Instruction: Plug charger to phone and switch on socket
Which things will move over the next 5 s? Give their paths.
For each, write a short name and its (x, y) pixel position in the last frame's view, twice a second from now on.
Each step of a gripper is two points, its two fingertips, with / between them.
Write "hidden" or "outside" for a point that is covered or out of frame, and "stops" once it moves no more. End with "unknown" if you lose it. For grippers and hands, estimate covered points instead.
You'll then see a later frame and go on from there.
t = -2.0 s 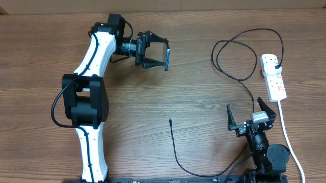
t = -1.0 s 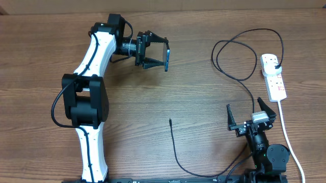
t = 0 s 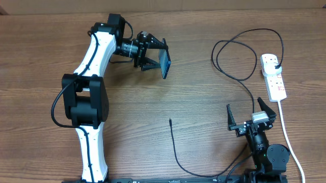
blue Galaxy smartphone: (165, 58) (165, 58) (165, 58) (164, 57) (165, 55) (174, 54) (186, 57) (197, 59) (208, 62) (218, 63) (221, 64)
robot's left gripper: (163, 63)/(167, 48) (162, 62)/(167, 47) (162, 62)/(167, 47) (162, 61)/(167, 47) (161, 59)/(168, 44) (172, 57)/(179, 43) (189, 58)/(197, 43) (196, 62)/(205, 47) (204, 67)/(214, 52) (213, 70)/(224, 55) (216, 72)/(226, 57)
robot's right gripper: (229, 106)/(257, 99) (228, 106)/(256, 97) (230, 102)/(259, 94) (228, 85)/(254, 77) (214, 72)/(229, 70) (211, 70)/(222, 71) (210, 71)/(221, 74) (208, 74)/(219, 76) (210, 72)/(221, 74) (213, 71)/(223, 73) (216, 71)/(224, 72)

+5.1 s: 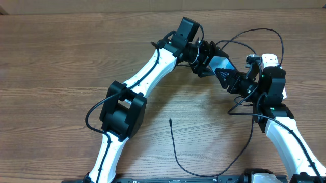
blue Galaxy smartphone: (222, 65) (225, 65) (225, 65) (225, 66) (223, 66) (228, 60) (219, 57) (209, 54) (201, 51) (206, 49) (206, 49)
robot's left gripper: (217, 71)/(227, 56) (220, 71)/(231, 56) (220, 71)/(231, 56) (220, 70)/(231, 55) (219, 73)/(234, 53) (195, 57)/(206, 35) (172, 52)/(186, 31) (170, 46)/(185, 26) (182, 47)/(199, 27) (188, 47)/(202, 27) (196, 46)/(207, 33)
robot's right gripper: (216, 70)/(224, 72) (218, 71)/(223, 72) (221, 70)/(224, 71) (224, 70)/(224, 70) (221, 70)/(221, 70) (226, 66)/(226, 66) (222, 55)/(222, 55) (210, 60)/(210, 60) (203, 56)/(203, 56) (206, 52)/(206, 52) (206, 52)/(206, 52)

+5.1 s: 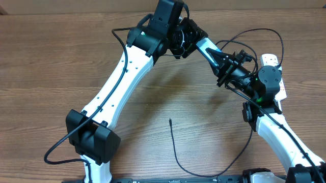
blue Galaxy smartphone: (206, 49) (206, 49) (206, 49) (209, 45) (207, 46) (185, 42) (156, 42) (147, 43) (143, 42) stops
robot's left gripper: (197, 45)/(205, 34) (197, 44)/(204, 35) (202, 46)/(209, 38) (207, 40)/(208, 39) (204, 42)/(204, 42) (189, 36)/(190, 35) (151, 38)/(151, 38) (144, 42)/(144, 42) (146, 37)/(146, 37) stops
robot's right gripper: (206, 52)/(206, 52) (205, 52)/(205, 52) (205, 52)/(205, 52) (207, 49)/(207, 49) (211, 42)/(201, 57) (213, 38)/(199, 61) (209, 42)/(199, 62) (200, 51)/(199, 69) (198, 58)/(207, 75) (184, 97)/(206, 105) (174, 127)/(198, 131)

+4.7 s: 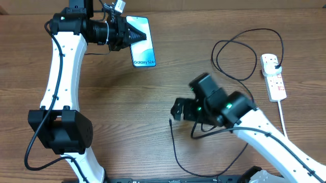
blue Galaxy smartphone: (141, 41) (141, 42) (141, 42) (141, 43) (141, 43) (141, 43) (141, 43) (141, 43) (139, 42) (135, 40) (131, 38)
black charger cable plug: (171, 123) (171, 123) hidden hidden hidden hidden hidden hidden hidden hidden (152, 106)
robot's left gripper: (145, 37)/(145, 37) (145, 37)/(145, 37) (145, 37)/(145, 37) (144, 38)/(144, 38) (144, 38)/(144, 38) (144, 38)/(144, 38) (144, 38)/(144, 38) (144, 38)/(144, 38) (144, 38)/(144, 38) (143, 38)/(143, 37) (136, 32)/(136, 32)
robot's right gripper: (175, 111)/(199, 115) (173, 132)/(198, 134) (169, 136)/(193, 137) (168, 136)/(190, 135) (166, 132)/(186, 132) (168, 129)/(179, 129) (170, 129)/(175, 128) (169, 128)/(174, 128) (171, 128)/(171, 128) (170, 126)/(170, 126) (152, 110)/(152, 110)

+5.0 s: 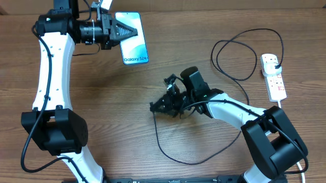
blue Galaxy smartphone: (131, 38) (128, 34) (126, 31) (128, 32) (138, 34) (138, 34) (139, 34) (140, 34) (140, 34) (143, 34) (143, 34)
black charger cable plug: (152, 106) (145, 95) (143, 84) (143, 78) (143, 73) (144, 70) (146, 68) stops
robot's left gripper: (136, 32)/(136, 32) (132, 25)/(132, 25) (131, 24)/(131, 24) (134, 26)/(134, 26) (141, 27)/(141, 27) (142, 27)/(142, 27) (142, 28)/(142, 28) (144, 28)/(144, 28) (144, 27)/(144, 27) (147, 28)/(147, 28) (147, 28)/(147, 28)
robot's right gripper: (152, 110)/(152, 110) (142, 98)/(142, 98) (143, 88)/(143, 88) (143, 83)/(143, 83) (143, 77)/(143, 77) (146, 73)/(146, 73) stops

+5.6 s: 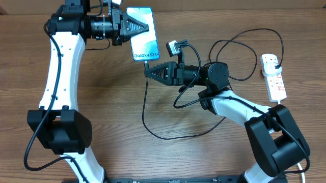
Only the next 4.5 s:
blue Galaxy smartphone: (143, 34) (143, 34) (142, 34) (142, 34) (143, 35) (141, 35) (137, 37) (137, 40) (160, 50) (179, 66)
black charger cable plug: (147, 66) (147, 66) (147, 66) (147, 65) (147, 65) (145, 66) (143, 67) (143, 68) (162, 78) (180, 90)
robot's left gripper: (147, 28)/(147, 28) (147, 28)/(148, 28) (145, 27)/(145, 27) (146, 27)/(146, 27) (147, 29)/(147, 29) (146, 30)/(146, 30) (137, 29)/(137, 29) (140, 34)/(140, 34) (165, 47)/(165, 46) (183, 64)/(183, 64)
robot's right gripper: (146, 71)/(146, 71) (146, 71)/(146, 71) (147, 70)/(147, 70) (147, 69)/(147, 69) (147, 70)/(147, 70) (151, 63)/(147, 67) (164, 55)/(166, 65) (195, 63)/(200, 79) (207, 61)/(218, 74) (214, 63)/(227, 76)

